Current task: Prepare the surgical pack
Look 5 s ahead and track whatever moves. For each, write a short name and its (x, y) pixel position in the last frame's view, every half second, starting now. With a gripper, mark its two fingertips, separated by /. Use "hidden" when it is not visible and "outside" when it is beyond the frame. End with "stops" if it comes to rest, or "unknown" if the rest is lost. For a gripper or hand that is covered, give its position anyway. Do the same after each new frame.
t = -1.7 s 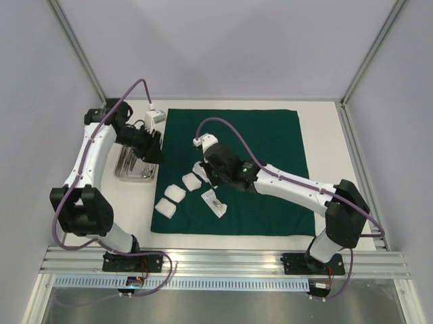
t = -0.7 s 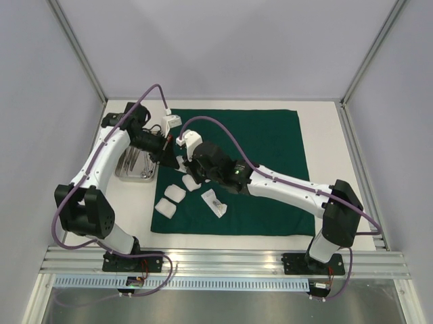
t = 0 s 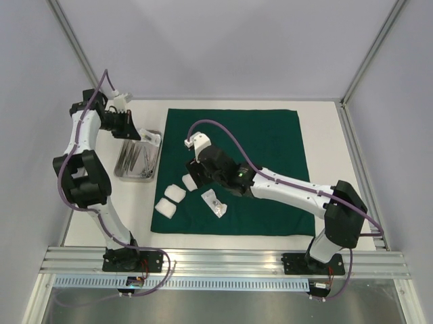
white sealed packet: (214, 203) (214, 203) (214, 203) (214, 203) (214, 203) (212, 195) (204, 187) (195, 183) (185, 173) (160, 146) (143, 135)
robot's left gripper: (141, 138)/(141, 138) (140, 135)/(140, 135) (138, 144)/(143, 143) (128, 135)/(139, 135) (127, 134)/(139, 135) (146, 145)/(155, 147) (177, 170)/(182, 174) (184, 172)/(188, 176) (188, 174)/(188, 174) (151, 142)/(151, 142) (141, 132)/(141, 132)
robot's right gripper: (194, 175)/(207, 165) (195, 174)/(208, 164) (195, 174)/(209, 164) (206, 191)/(219, 181) (215, 209)/(224, 203) (220, 206)/(220, 206) (208, 186)/(208, 186) (199, 187)/(199, 187) (196, 189)/(201, 184) (196, 188)/(208, 177) (197, 190)/(209, 179)

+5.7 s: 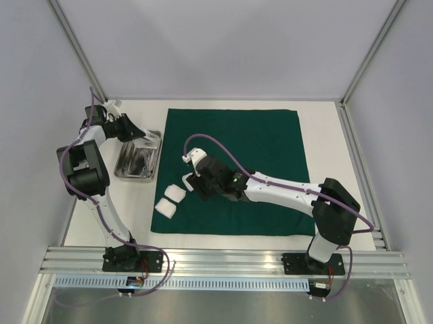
white gauze pad: hidden (205, 173) (205, 173) (205, 173) (204, 174) (201, 172) (190, 179) stops
robot's left gripper: (144, 135)/(145, 134) (137, 145)/(144, 141) (124, 136)/(134, 133) (139, 151)/(147, 150) (140, 153)/(148, 153) stops
robot's right gripper: (199, 191)/(210, 180) (203, 185)/(214, 176) (210, 168)/(219, 166) (205, 171)/(211, 170) (206, 174)/(206, 173) (203, 168)/(203, 168) (193, 179)/(193, 179) (192, 179)/(195, 179) (192, 179)/(202, 177) (191, 178)/(199, 177) (192, 180)/(192, 180)

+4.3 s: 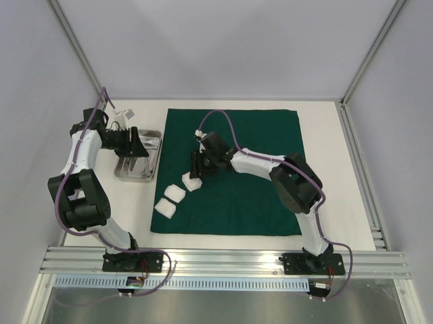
white gauze pad: (191, 181) (191, 181) (190, 178) (187, 167) (186, 168) (185, 165) (162, 156) (136, 163) (136, 166) (134, 170) (130, 170)
white gauze pad: (191, 182) (191, 182) (190, 179) (187, 169) (186, 170) (185, 167) (162, 158) (136, 164) (136, 167) (134, 170) (130, 170)
robot's left gripper: (141, 155)/(149, 155) (142, 155)/(149, 155) (152, 157)/(159, 159) (173, 158)/(181, 163) (178, 161)/(183, 165) (182, 166)/(182, 166) (157, 157)/(157, 157) (128, 163)/(128, 163) (131, 167)/(131, 167) (128, 172)/(130, 171) (125, 171)/(125, 171)
robot's right gripper: (191, 177)/(200, 176) (191, 179)/(194, 179) (192, 176)/(192, 176) (186, 164)/(186, 164) (187, 164)/(187, 164) (186, 163)/(186, 163) (184, 166)/(196, 162) (185, 167)/(197, 163) stops

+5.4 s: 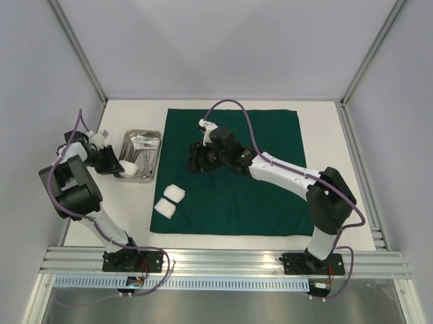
white gauze pad: (175, 193) (175, 193) (175, 193) (174, 193) (171, 196) (163, 204) (162, 206) (163, 206) (162, 207) (162, 199) (163, 188)
white gauze pad: (165, 208) (165, 208) (165, 208) (165, 208) (165, 208) (165, 208) (165, 208) (165, 208) (164, 208) (164, 201) (165, 190)
robot's left gripper: (121, 171)/(124, 170) (115, 169)/(122, 166) (115, 161)/(122, 159) (118, 162)/(125, 161) (121, 163)/(127, 162) (122, 164)/(129, 163) (122, 164)/(129, 163) (122, 164)/(129, 163) (123, 164)/(129, 163) (124, 165)/(131, 164) (145, 166)/(150, 167)
robot's right gripper: (187, 169)/(199, 165) (185, 171)/(197, 168) (179, 191)/(188, 188) (180, 193)/(182, 193) (177, 191)/(177, 191) (163, 202)/(163, 202) (168, 206)/(169, 205) (170, 203)/(177, 201) (167, 206)/(174, 204) (169, 208)/(169, 208) (170, 190)/(170, 190)

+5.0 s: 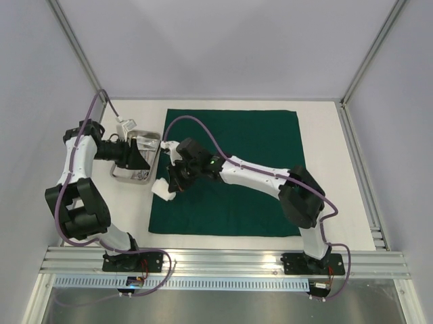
white gauze pad: (162, 188) (167, 185) (170, 184) (168, 181) (154, 171) (139, 170) stops
white gauze pad: (164, 190) (170, 187) (172, 186) (170, 182) (155, 172) (139, 171) stops
robot's left gripper: (145, 166)/(150, 167) (160, 175)/(164, 180) (165, 176)/(167, 183) (169, 182)/(169, 182) (145, 165)/(145, 165) (136, 168)/(136, 168) (135, 170)/(136, 170) (127, 167)/(133, 166) (106, 159)/(115, 159) (114, 154)/(119, 154) (120, 158)/(121, 159)
robot's right gripper: (170, 190)/(170, 190) (177, 188)/(177, 188) (176, 186)/(176, 186) (178, 185)/(179, 184) (183, 182)/(194, 172) (183, 184)/(195, 175) (183, 185)/(195, 176) (182, 186)/(194, 177) (181, 187)/(192, 179) stops

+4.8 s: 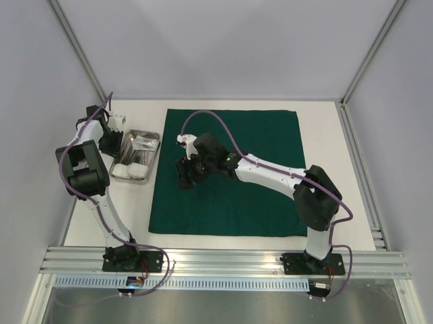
steel instrument tray: (135, 157) (136, 156) (137, 155) (131, 151) (135, 150) (167, 157) (194, 181) (198, 186) (203, 178) (209, 174) (214, 174)
white sealed packet: (144, 144) (145, 144) (147, 143) (139, 139) (143, 138) (178, 147) (209, 176) (214, 181) (220, 179) (225, 180) (228, 184)
white sealed packet: (145, 142) (147, 142) (148, 141) (140, 137) (144, 136) (180, 145) (212, 175) (216, 180) (222, 179) (227, 180) (231, 184)
white gauze pad: (122, 171) (122, 171) (123, 169) (121, 168) (124, 167) (149, 169) (173, 184) (176, 187) (182, 176) (191, 166) (201, 161)
white gauze pad: (122, 171) (122, 171) (123, 169) (121, 168) (124, 167) (149, 169) (173, 184) (176, 187) (182, 176) (191, 166) (201, 161)
white gauze pad: (138, 171) (138, 170) (139, 169) (137, 165) (139, 164) (165, 172) (184, 194) (187, 198) (189, 188) (194, 179) (200, 174)
white gauze pad: (138, 171) (138, 171) (139, 169) (137, 166) (139, 165) (165, 173) (184, 194) (187, 198) (189, 188) (194, 179) (200, 174)
robot's left gripper: (116, 156)/(120, 157) (122, 158)/(122, 158) (123, 157)/(123, 157) (119, 155)/(119, 155) (123, 154)/(123, 154) (154, 154)/(154, 154) (187, 174)/(187, 174) (187, 169)/(190, 175) (167, 149)/(172, 153) (160, 160)/(167, 163) (160, 161)/(167, 164)
robot's right gripper: (179, 186)/(190, 178) (179, 188)/(190, 179) (179, 187)/(190, 179) (179, 187)/(191, 179) (181, 185)/(192, 177) (210, 168)/(223, 165) (222, 165)/(234, 163) (225, 172)/(232, 171) (226, 173)/(226, 173) (243, 177)/(243, 177) (241, 185)/(241, 185)

